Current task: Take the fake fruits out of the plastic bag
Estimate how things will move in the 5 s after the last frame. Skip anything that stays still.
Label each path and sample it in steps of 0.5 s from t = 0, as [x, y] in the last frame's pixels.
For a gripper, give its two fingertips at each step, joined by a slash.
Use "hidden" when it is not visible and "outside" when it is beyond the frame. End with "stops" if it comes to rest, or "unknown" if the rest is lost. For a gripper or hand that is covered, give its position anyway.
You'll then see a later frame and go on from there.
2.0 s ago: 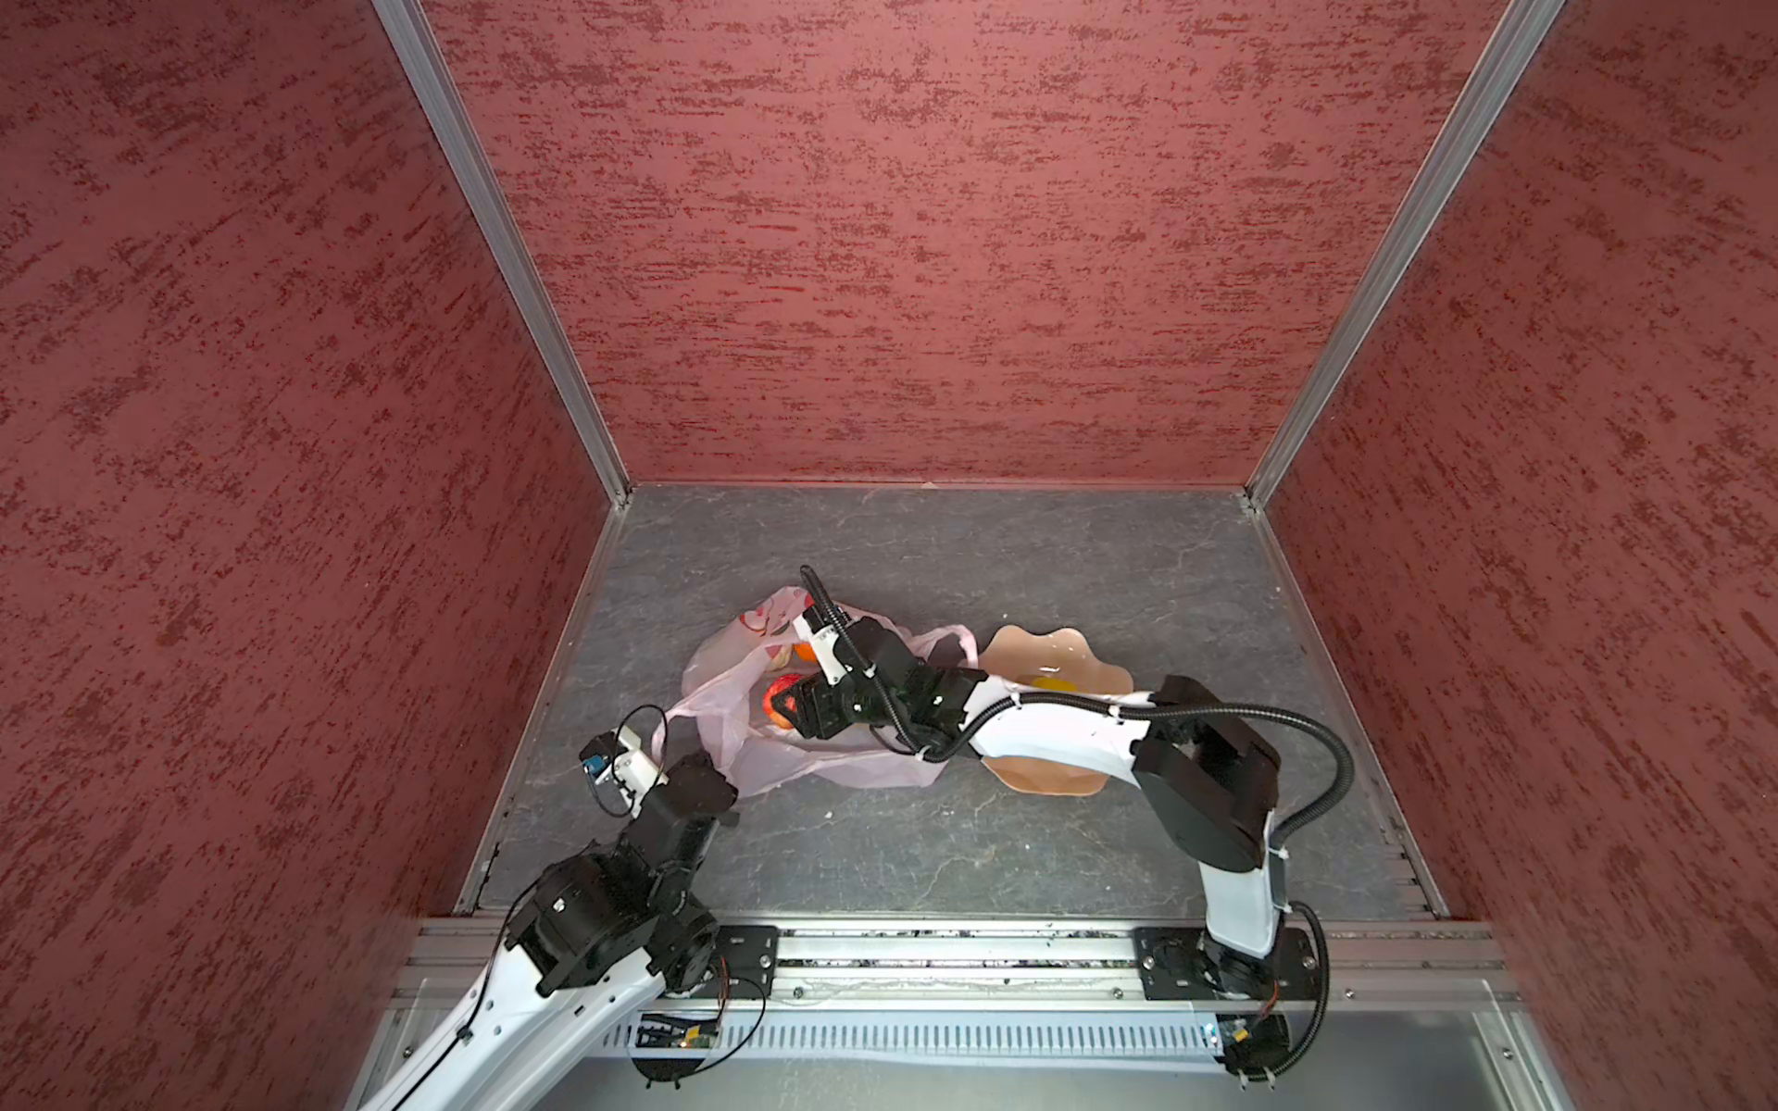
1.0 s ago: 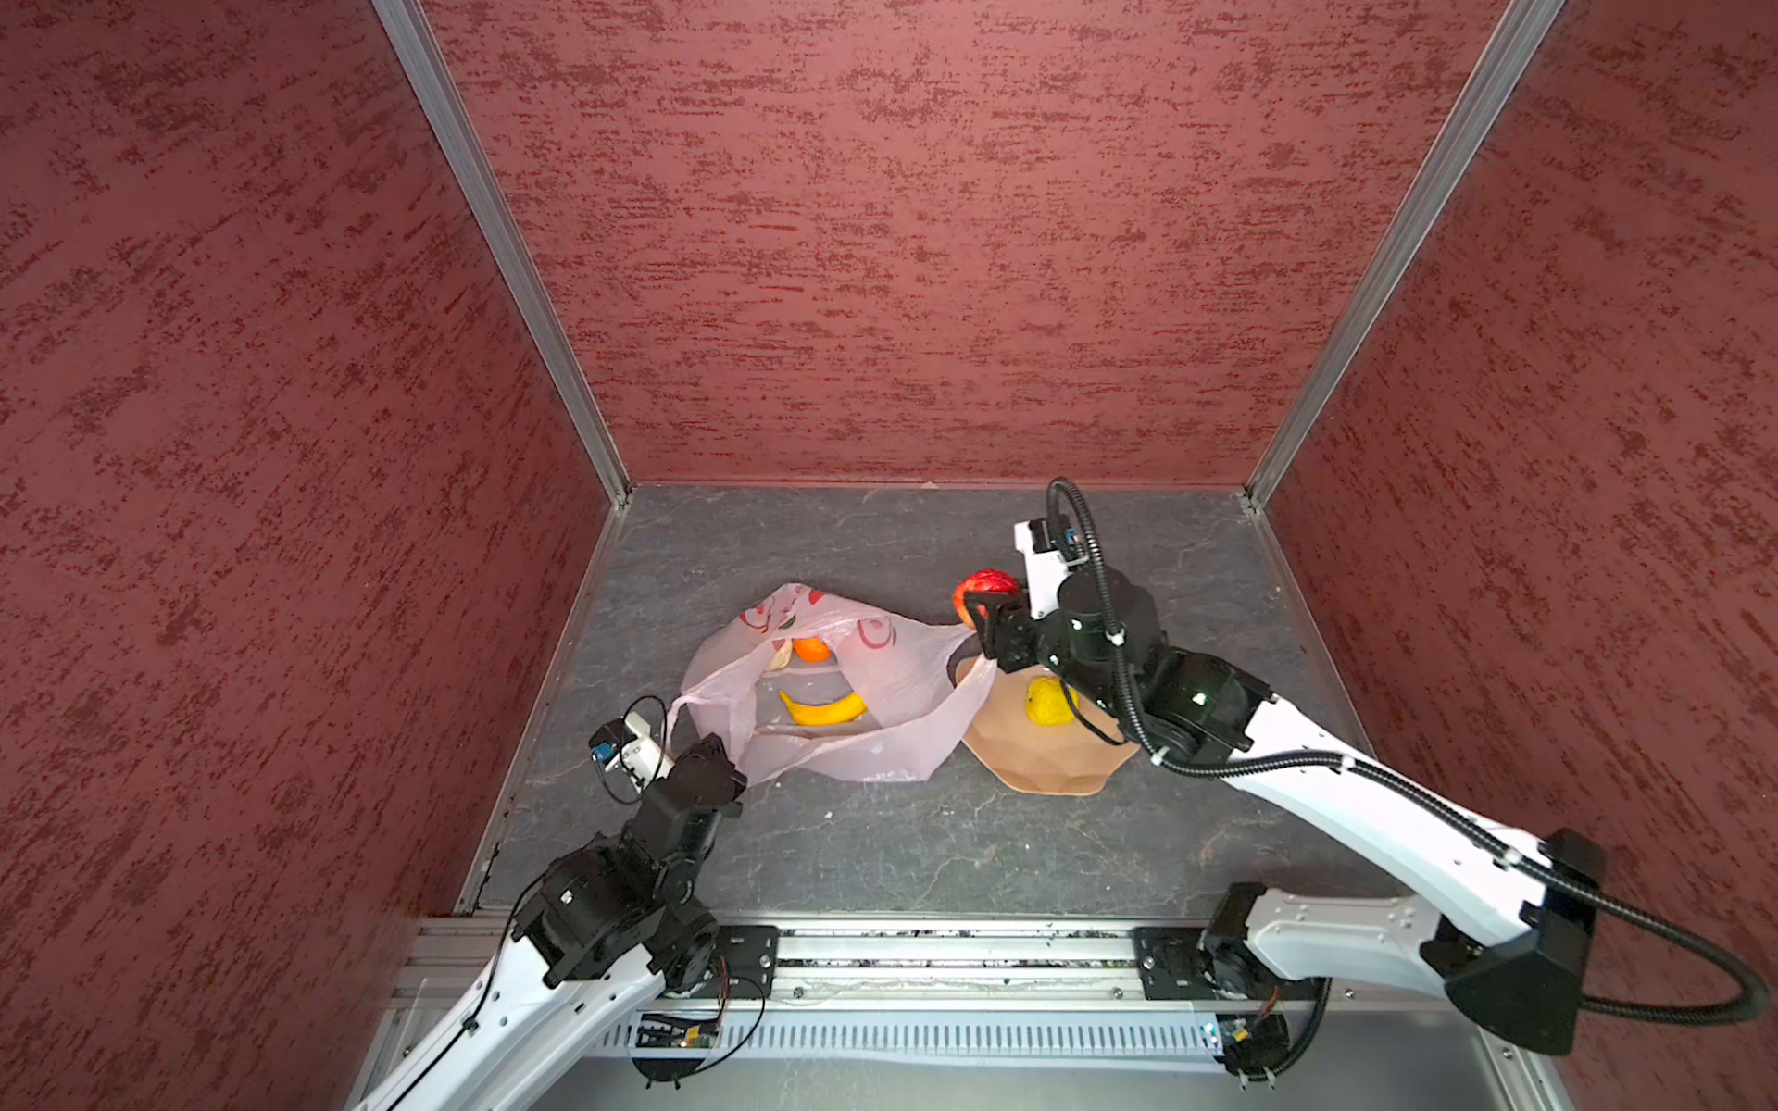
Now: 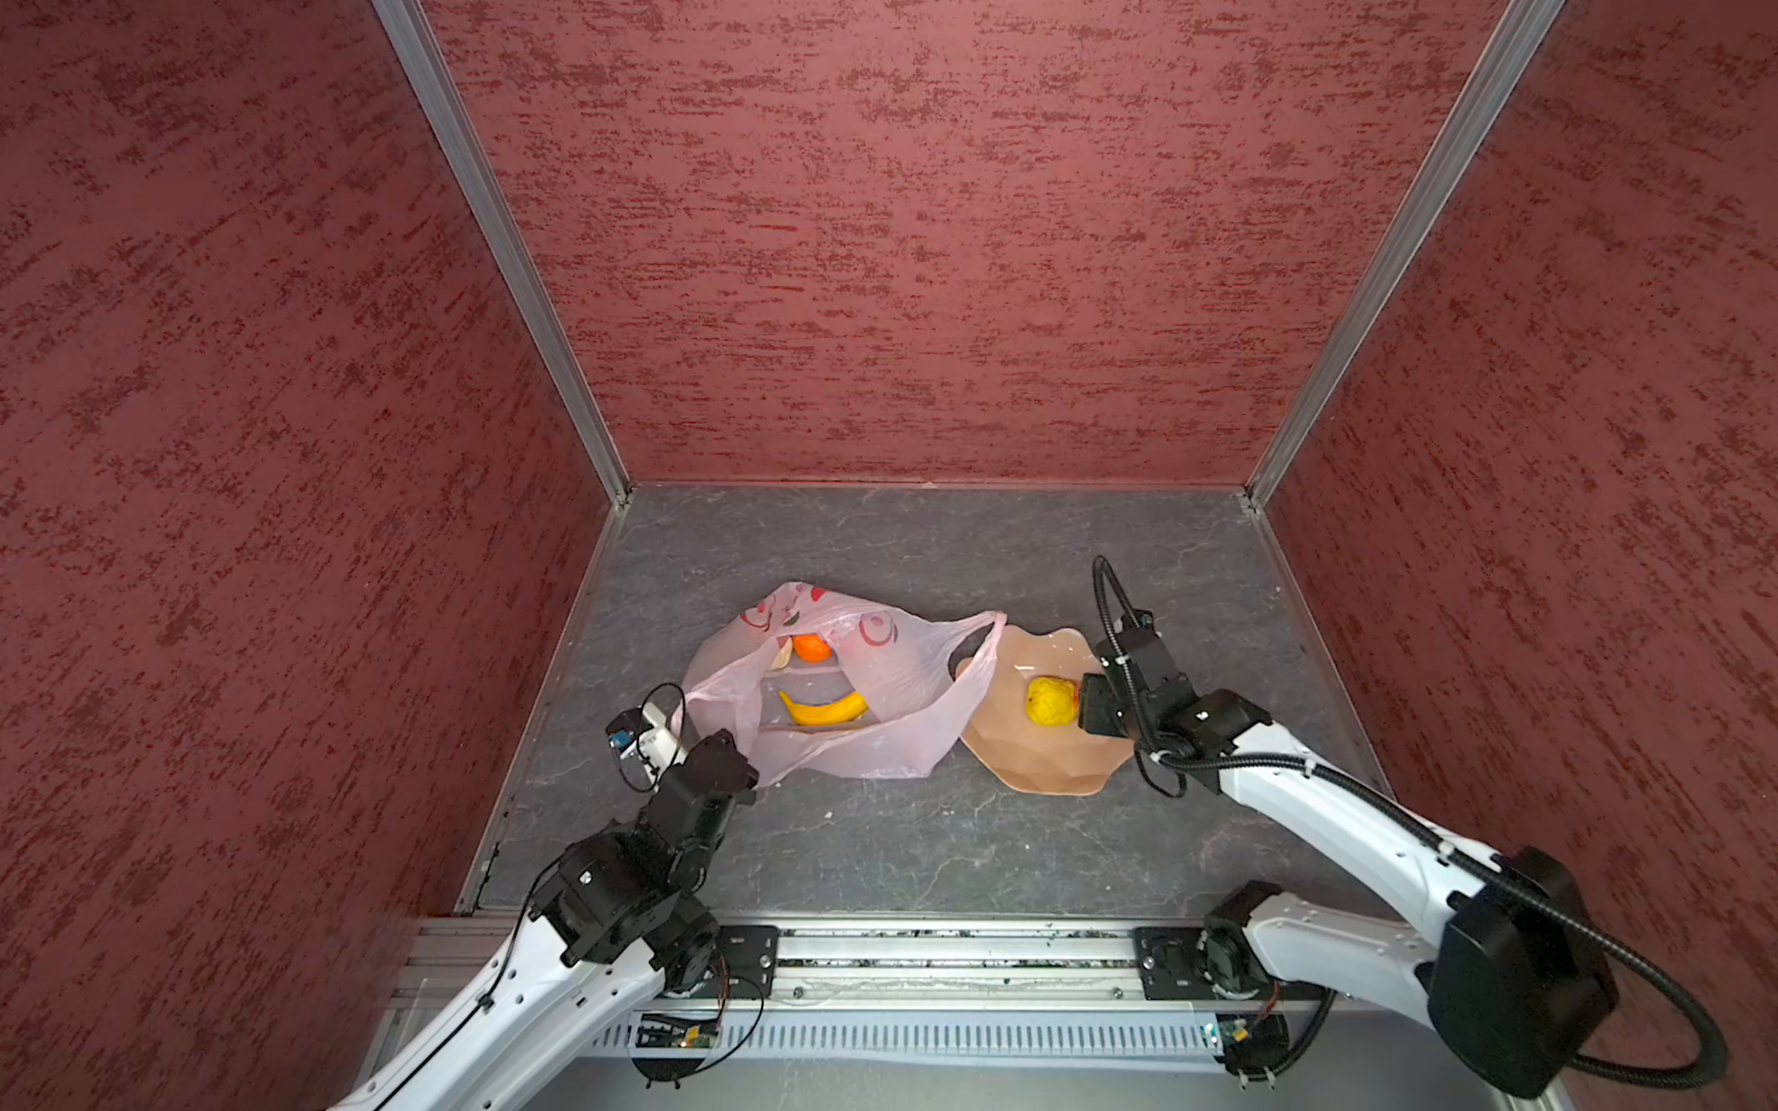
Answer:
robot's right gripper: [1082, 693]/[1123, 696] [1066, 697]/[1106, 700] [1057, 700]/[1099, 703] [1052, 700]/[1096, 703] [1048, 703]/[1096, 706] [1045, 697]/[1097, 700] [1050, 690]/[1103, 694] [1028, 654]/[1081, 650] [837, 651]/[880, 626] [773, 673]/[811, 650] [761, 681]/[800, 657]

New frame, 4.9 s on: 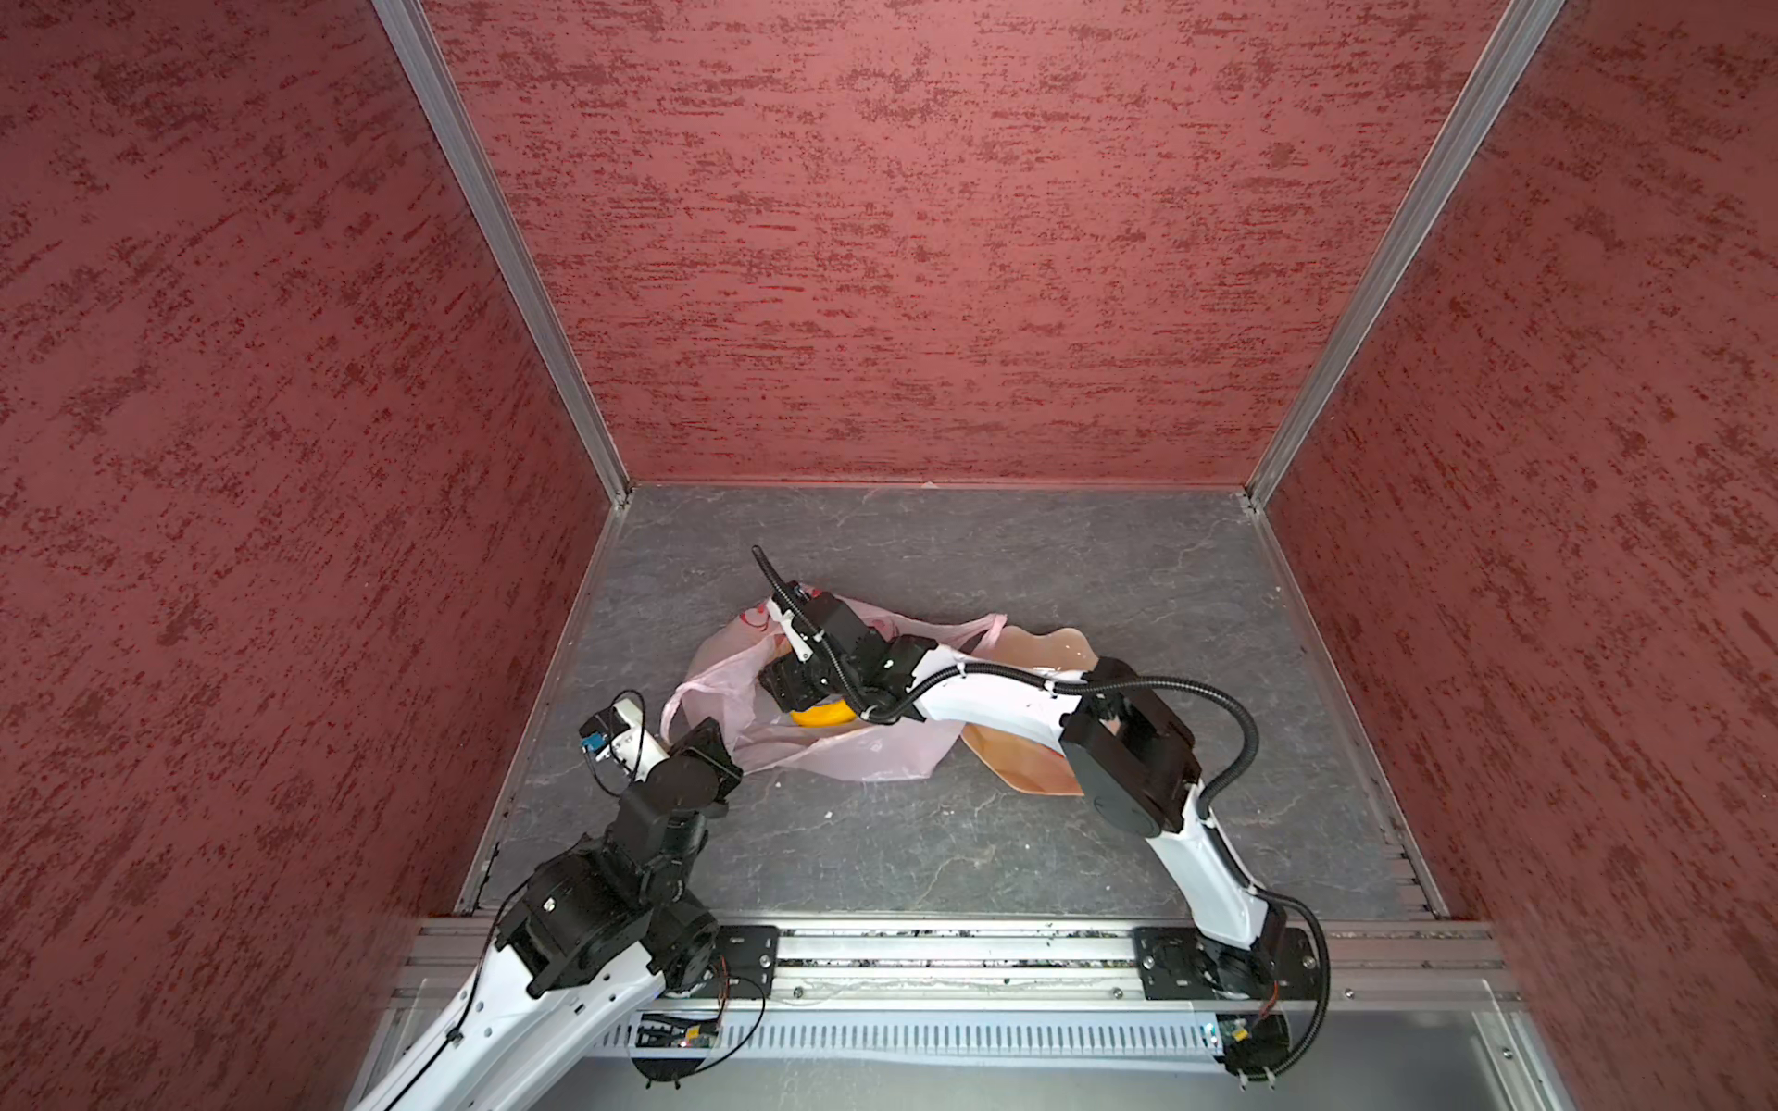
robot's right gripper: [760, 679]/[798, 656] [750, 665]/[794, 637] [743, 645]/[788, 616] [740, 639]/[783, 613] [741, 641]/[782, 615] [741, 640]/[778, 616] [744, 639]/[776, 618] [746, 636]/[773, 619] [758, 642]/[782, 626] [778, 661]/[800, 644] [785, 657]/[802, 644]

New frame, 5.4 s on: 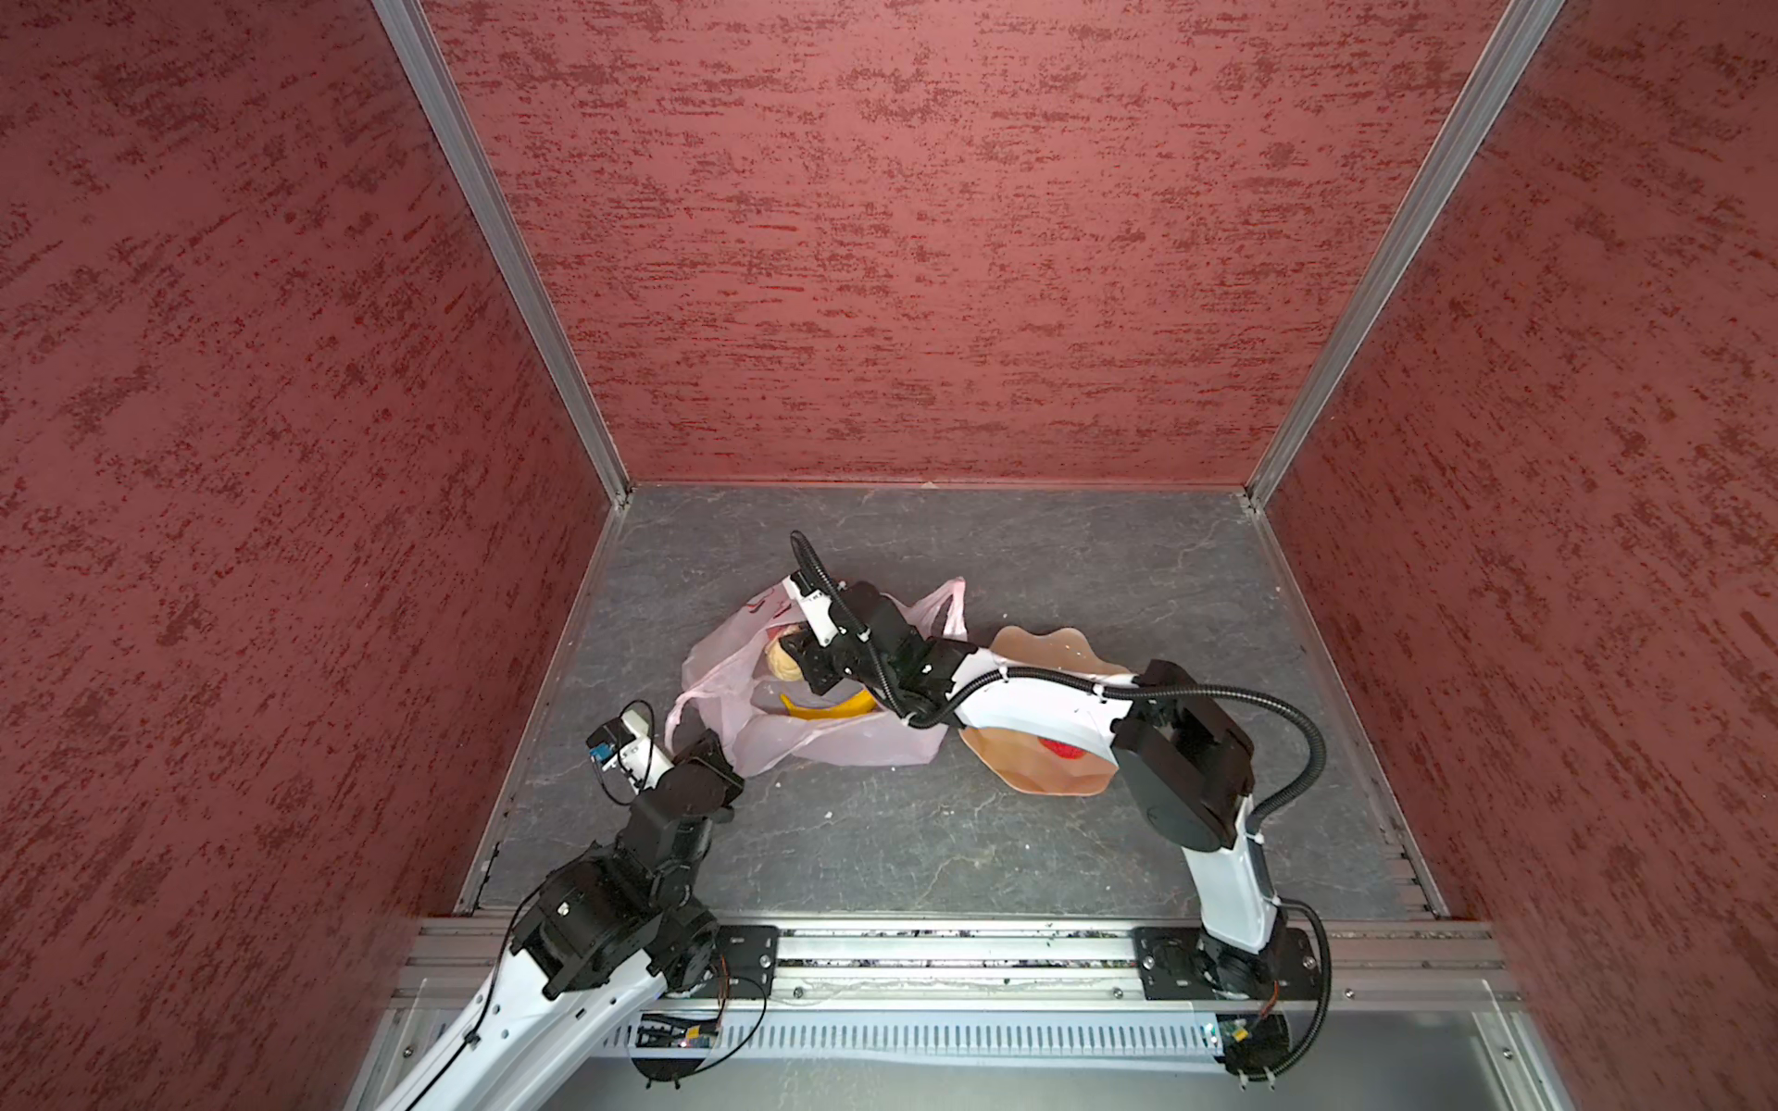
beige round fake fruit: [786, 655] [782, 648] [796, 636] [874, 605] [1006, 592] [1088, 629] [1096, 663] [1082, 674] [1073, 679] stops
robot's right gripper: [780, 642]/[796, 629] [774, 636]/[790, 622] [790, 624]/[806, 610] [857, 591]/[875, 578] [1018, 566]/[1038, 560] [1100, 608]/[1119, 607] [1083, 642]/[1101, 641] [1073, 652]/[1090, 651] [1068, 657]/[1085, 657] stops

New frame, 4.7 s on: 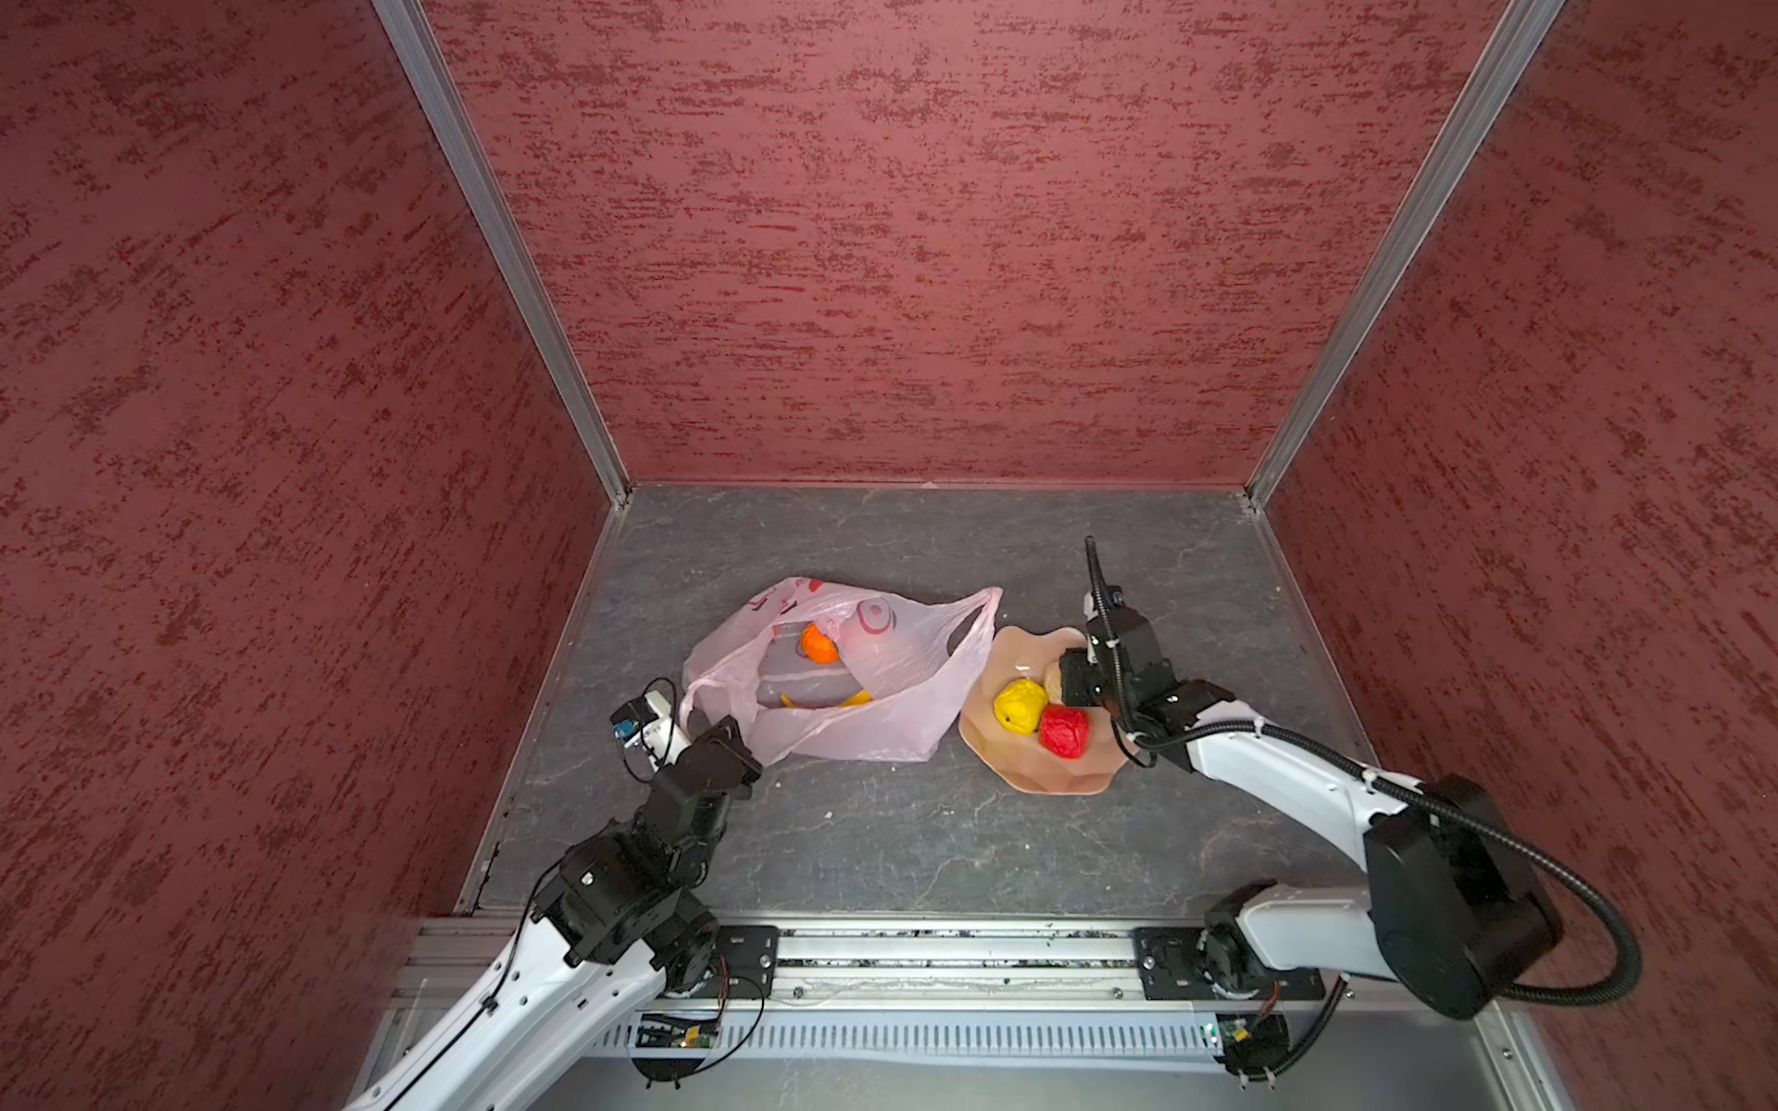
robot's left gripper: [725, 727]/[734, 720] [725, 726]/[733, 720] [725, 726]/[734, 720] [726, 727]/[734, 720] [713, 739]/[721, 732] [701, 761]/[708, 754] [686, 759]/[694, 753] [676, 760]/[683, 753] [686, 758]/[692, 751] [708, 747]/[716, 740] [716, 750]/[723, 744]
robot's right gripper: [1061, 660]/[1086, 659] [1059, 659]/[1092, 658] [1071, 646]/[1109, 646] [982, 589]/[1022, 579] [810, 654]/[841, 636] [781, 708]/[809, 689] [751, 694]/[778, 675] [744, 675]/[775, 656] [766, 681]/[801, 667] [783, 656]/[826, 647] [796, 643]/[844, 638]

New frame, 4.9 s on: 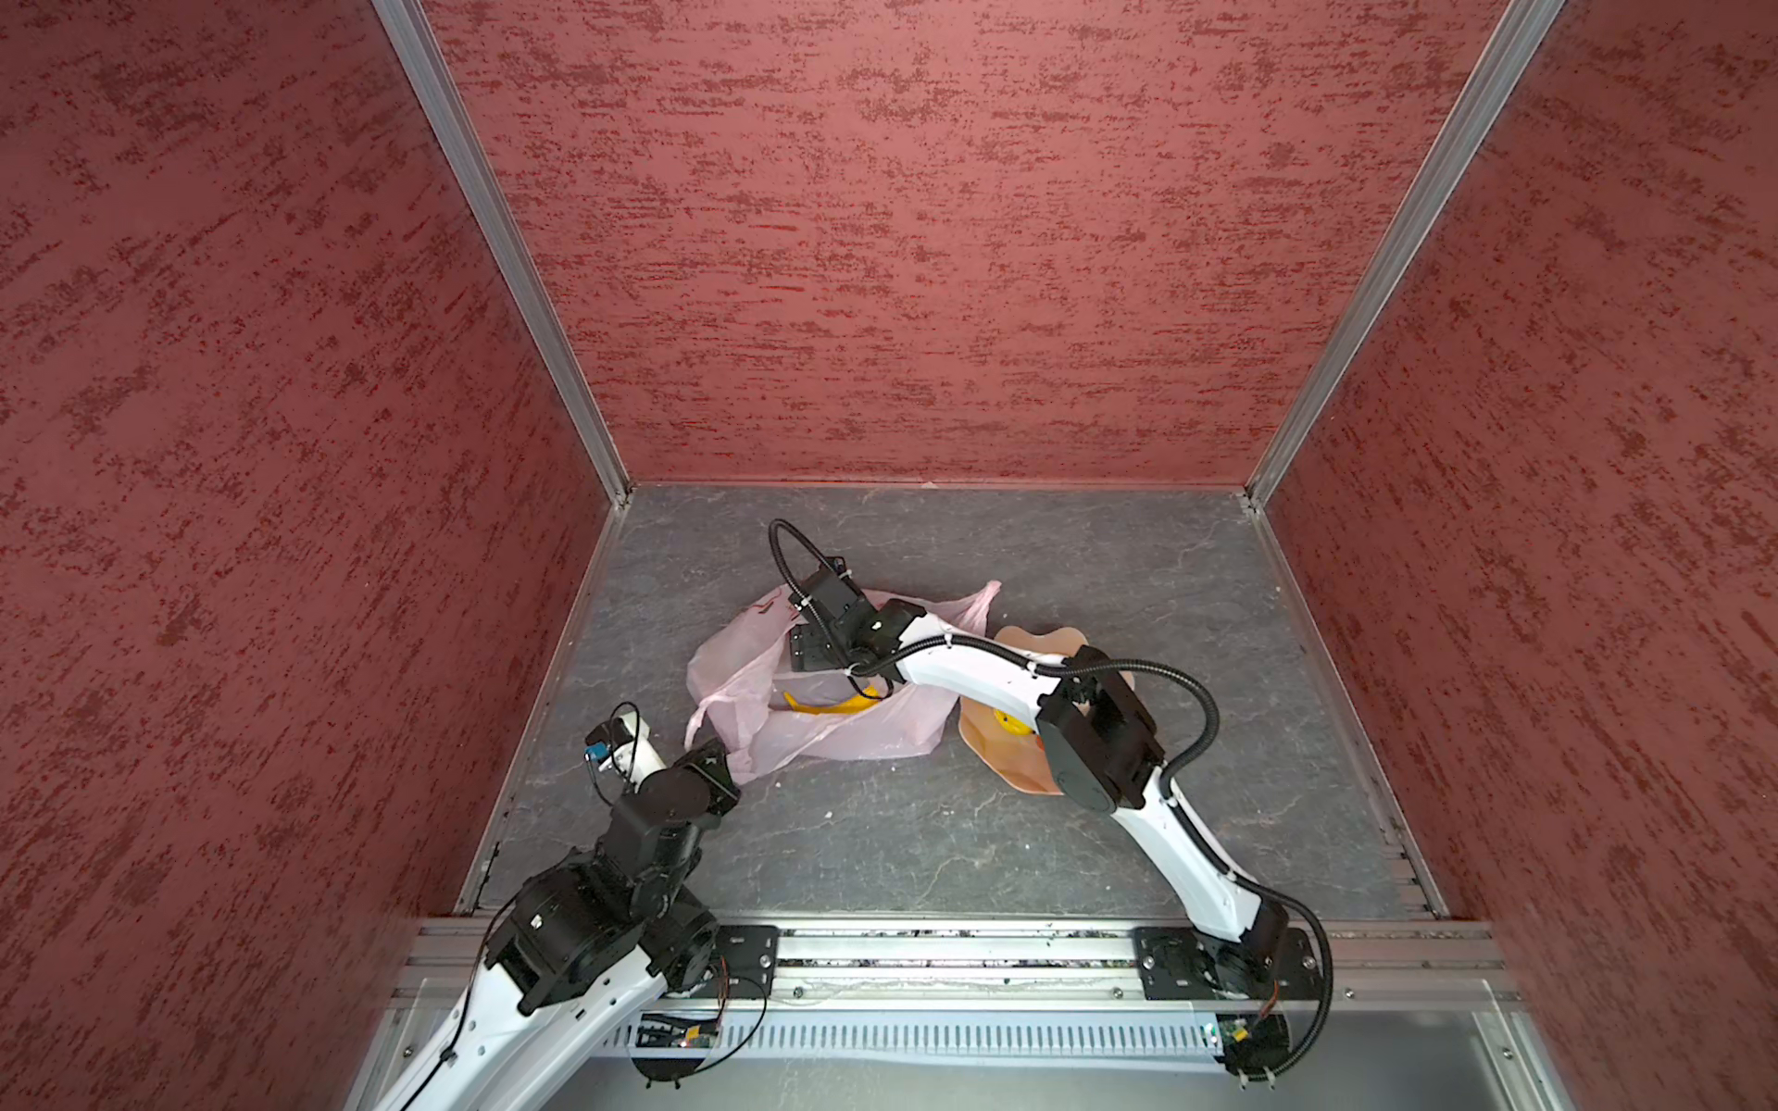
pink plastic bag: [834, 672] [836, 667] [845, 647] stops
fake orange: hidden hidden hidden hidden hidden hidden hidden [839, 628] [852, 599] [918, 583] [1026, 606]
yellow fake banana: [831, 703] [831, 697] [842, 678] hidden hidden [847, 678] [850, 683] hidden [850, 669] stops
robot's right gripper: [795, 644]/[843, 638] [798, 639]/[847, 636] [806, 615]/[853, 616] [814, 611]/[856, 613] [820, 610]/[853, 611] [817, 619]/[850, 618] [818, 638]/[853, 634] [824, 641]/[859, 635] [831, 610]/[869, 601] [883, 601]/[922, 592] [1028, 618]/[1069, 618]

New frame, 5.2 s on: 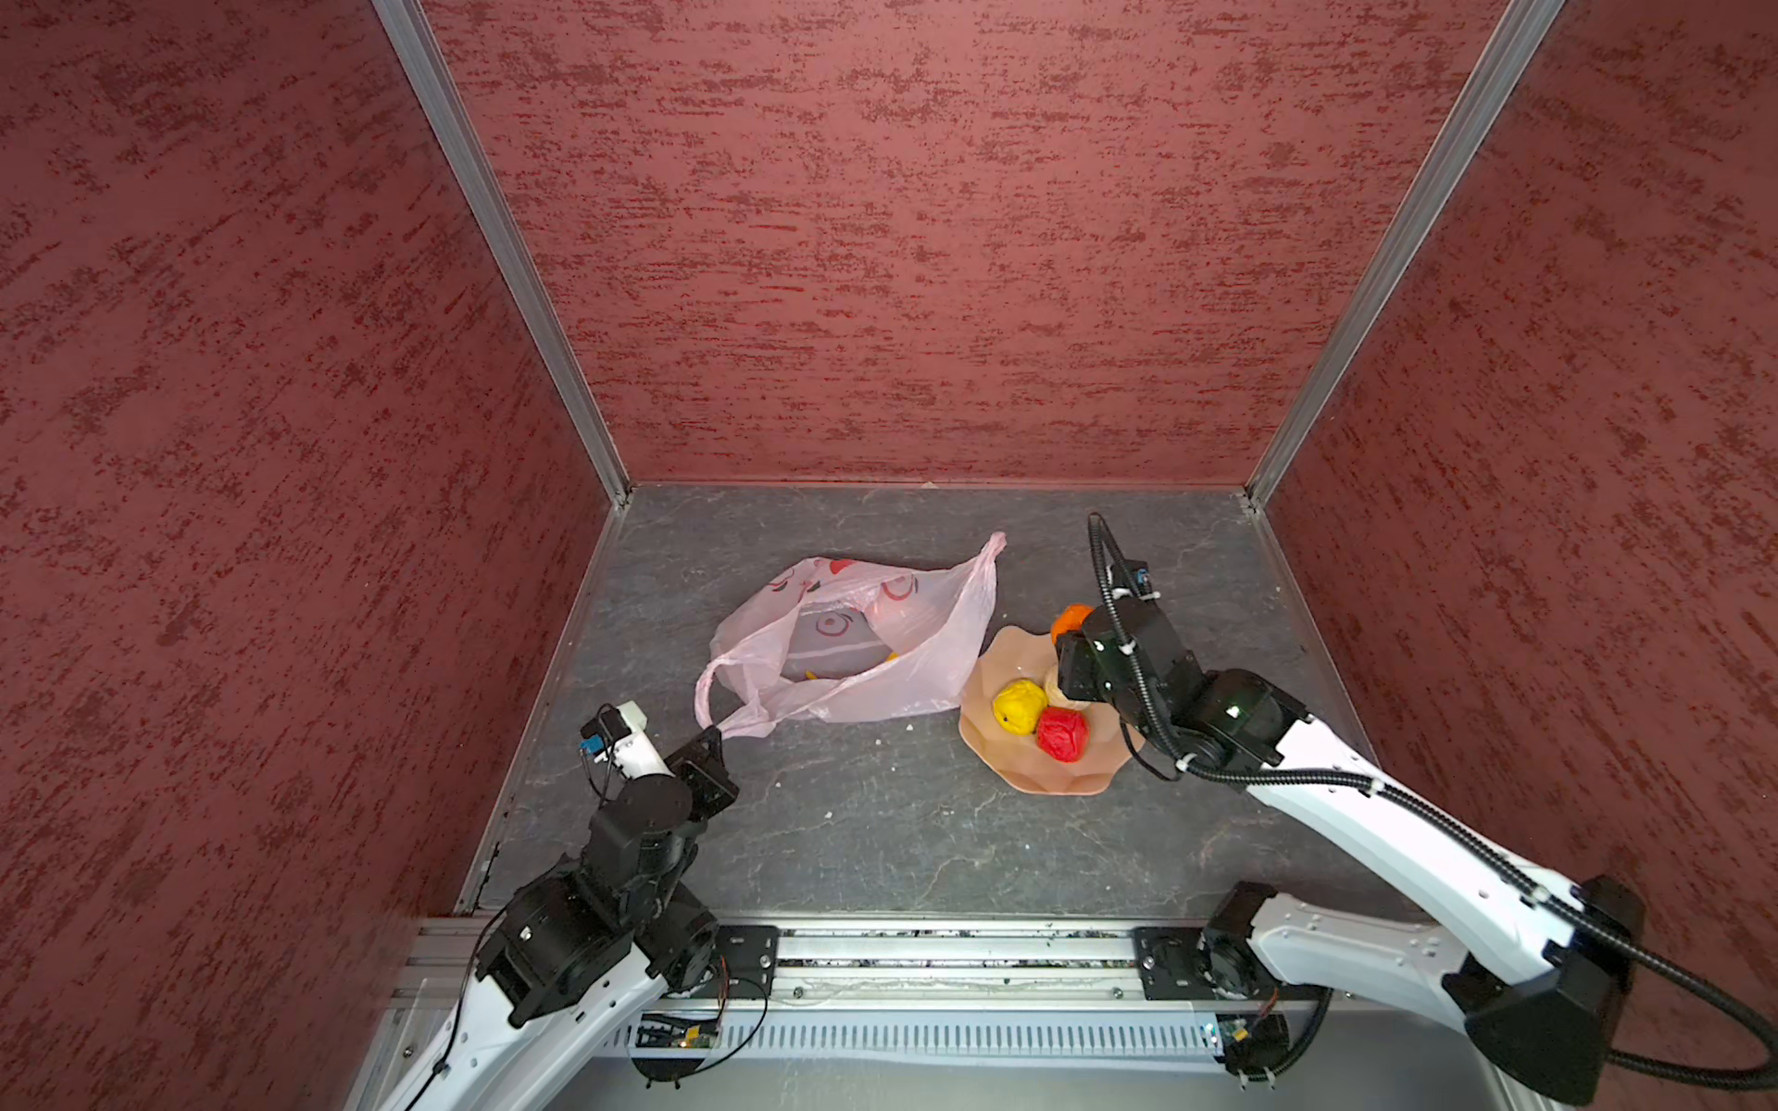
pink plastic bag: [853, 642] [854, 640] [856, 639] [856, 639] [856, 639] [856, 639] [854, 640] [845, 646] [837, 653] [819, 676] [803, 697]
fake orange: [1075, 628] [1096, 665] [1111, 697] [1111, 703] [1108, 714] [1108, 717] [1106, 720] [1106, 722] [1106, 722] [1106, 722] hidden
yellow fake banana: [847, 669] hidden hidden hidden hidden hidden hidden [846, 672] [828, 685] [758, 711] [745, 730]
robot's left gripper: [716, 731]/[717, 731] [711, 732]/[712, 732] [717, 728]/[718, 727] [718, 727]/[719, 727] [718, 725]/[719, 724] [718, 725]/[718, 724] [711, 728]/[712, 728] [703, 733]/[704, 732] [698, 731]/[699, 731] [654, 743]/[655, 742] [648, 760]/[649, 760]
robot's right gripper: [1060, 641]/[1101, 643] [1079, 671]/[1118, 675] [1094, 701]/[1132, 706] [1092, 707]/[1129, 713] [1094, 719]/[1131, 725] [1091, 720]/[1129, 726] [1085, 718]/[1134, 725] [1087, 669]/[1131, 676] [957, 582]/[995, 572] [837, 605]/[869, 584] [768, 691]/[790, 670]

